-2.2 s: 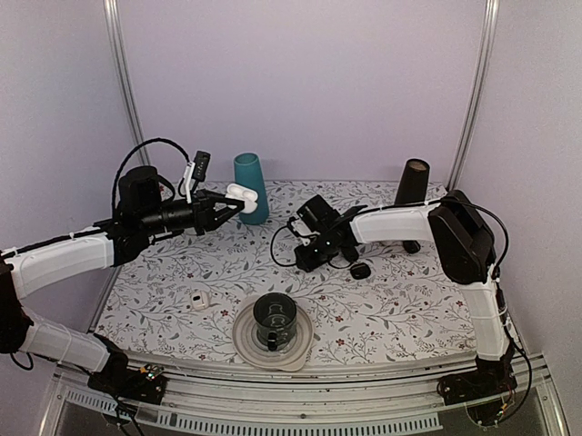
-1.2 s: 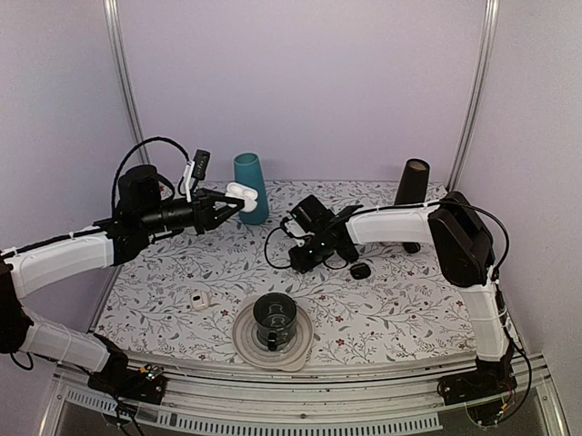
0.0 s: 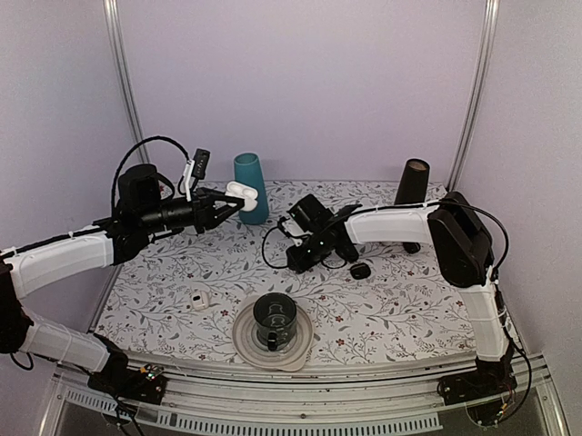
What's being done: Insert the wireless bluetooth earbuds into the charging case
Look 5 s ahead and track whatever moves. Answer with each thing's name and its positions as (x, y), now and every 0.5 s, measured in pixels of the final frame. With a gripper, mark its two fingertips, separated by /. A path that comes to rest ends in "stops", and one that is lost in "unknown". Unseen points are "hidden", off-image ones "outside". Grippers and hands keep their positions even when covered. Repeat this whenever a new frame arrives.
white charging case: (242, 196) (242, 196) (242, 196) (242, 195) (242, 195) (244, 197) (252, 201) (260, 207) (269, 214) stops
white earbud: hidden hidden hidden hidden hidden hidden (311, 219) (299, 215) (289, 211) (282, 213) (282, 213)
robot's left gripper: (239, 200)/(242, 202) (239, 200)/(242, 202) (239, 199)/(242, 202) (239, 199)/(242, 202) (239, 199)/(242, 201) (241, 201)/(244, 203) (249, 205)/(251, 207) (257, 210)/(257, 214) (269, 219)/(268, 225) (274, 220)/(272, 226) (275, 219)/(273, 225)
robot's right gripper: (290, 266)/(300, 261) (292, 266)/(302, 261) (296, 262)/(304, 258) (299, 259)/(305, 256) (306, 258)/(309, 257) (315, 257)/(316, 257) (316, 227)/(317, 227) (304, 221)/(305, 220) (291, 212)/(291, 210) (284, 220)/(285, 218) (283, 221)/(285, 217)

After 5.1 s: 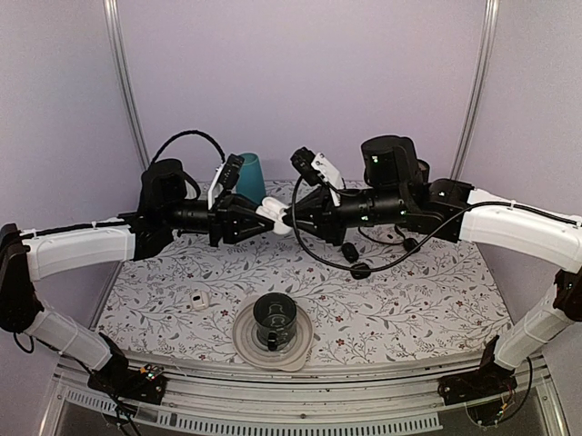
white charging case: (274, 215) (273, 209) (263, 202) (245, 194) (232, 188) (229, 188) (227, 189) (231, 191) stops
white earbud: (282, 213) hidden (297, 239) (297, 239) (297, 239) hidden hidden hidden (305, 248) (305, 248) hidden
robot's left gripper: (275, 218)/(273, 224) (274, 211)/(273, 217) (260, 205)/(262, 210) (237, 196)/(240, 200) (229, 192)/(232, 196) (226, 191)/(228, 195) (225, 191)/(227, 195) (230, 196)/(233, 200) stops
robot's right gripper: (283, 221)/(286, 216) (282, 221)/(287, 212) (294, 207)/(302, 196) (303, 215)/(315, 210) (297, 224)/(308, 222) (291, 229)/(302, 227) (294, 235)/(301, 233) (306, 251)/(313, 249) (310, 246)/(315, 244) (293, 240)/(298, 238) (294, 250)/(298, 248)

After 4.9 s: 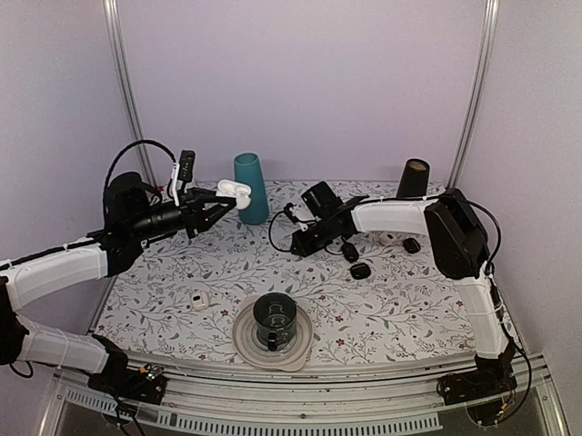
robot's right gripper: (293, 251)/(298, 249) (295, 249)/(299, 247) (296, 254)/(301, 252) (296, 253)/(301, 251) (299, 250)/(304, 249) (302, 247)/(307, 245) stops

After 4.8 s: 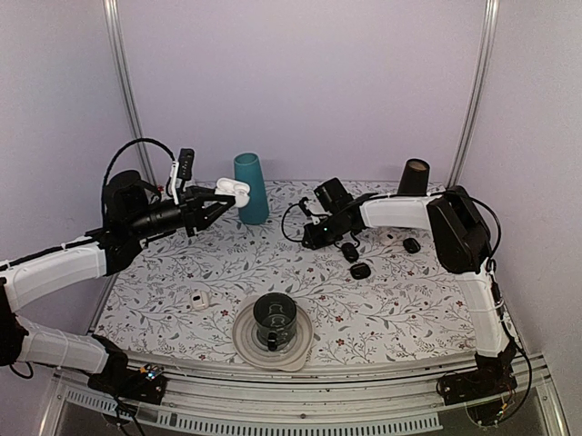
robot's right gripper: (305, 243)/(309, 242) (305, 244)/(310, 243) (307, 243)/(312, 241) (306, 243)/(313, 241) (309, 245)/(315, 244) (307, 245)/(315, 242) (307, 244)/(314, 242) (309, 242)/(316, 241) (310, 240)/(313, 240) (312, 240)/(313, 240) (322, 221)/(323, 221)

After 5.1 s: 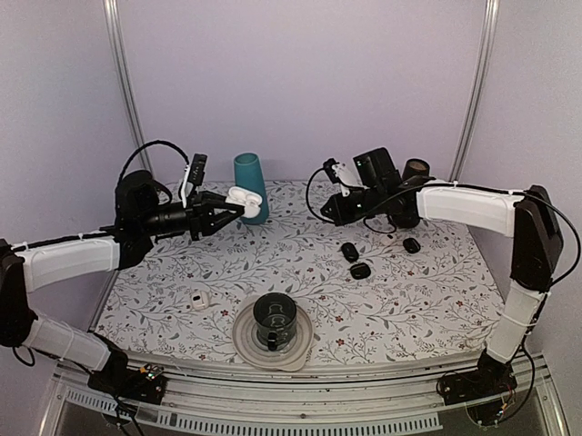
white charging case: (244, 202) (260, 208) (276, 214) (283, 218) (287, 224) (286, 221) (283, 219) (281, 216) (281, 215) stops
white earbud: (323, 219) (309, 206) (298, 201) (277, 205) hidden hidden hidden hidden hidden (272, 208) (272, 208)
robot's left gripper: (242, 205)/(243, 209) (260, 212)/(259, 217) (275, 218)/(273, 224) (284, 221)/(282, 228) (287, 226)/(284, 233) (286, 222)/(284, 229) (283, 221)/(280, 228) (281, 218)/(279, 225) stops
robot's right gripper: (322, 212)/(323, 212) (311, 194)/(312, 193) (296, 197)/(297, 196) (279, 210)/(279, 208) (277, 214)/(278, 212) (274, 212)/(276, 209) (270, 210)/(273, 203) (270, 210)/(273, 203) (269, 211)/(274, 201) (271, 203)/(277, 191) (275, 191)/(291, 170)

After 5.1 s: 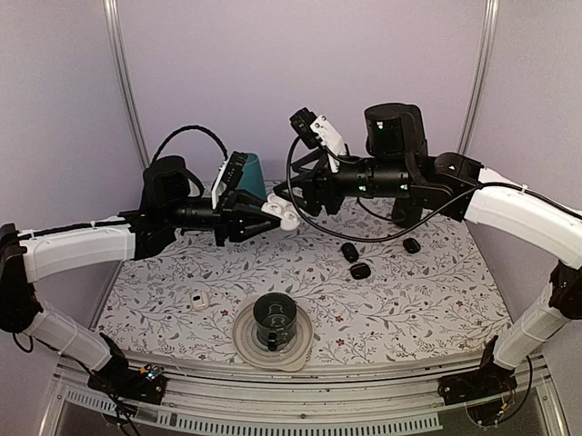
white charging case: (280, 212) (279, 210) (279, 210) (279, 210) (279, 210) (279, 212) (279, 213) (280, 211) (281, 208) (282, 202) (280, 195)
white earbud: (272, 208) (270, 207) (270, 206) (270, 206) (270, 206) (270, 208) (270, 210) (270, 207) (271, 205) (273, 199) (272, 192)
robot's left gripper: (280, 214)/(279, 221) (279, 212)/(277, 219) (279, 212)/(277, 219) (279, 212)/(277, 219) (279, 212)/(277, 219) (279, 213)/(277, 220) (278, 215)/(277, 222) (278, 213)/(277, 220) (278, 211)/(277, 218) (280, 204)/(280, 211) (277, 195)/(277, 201)
robot's right gripper: (275, 190)/(292, 169) (273, 196)/(291, 176) (275, 198)/(294, 176) (276, 188)/(296, 167) (273, 197)/(292, 175) (269, 201)/(291, 177) (269, 202)/(291, 178) (265, 192)/(287, 169) (282, 180)/(298, 167) (302, 181)/(310, 176) (304, 182)/(301, 179)

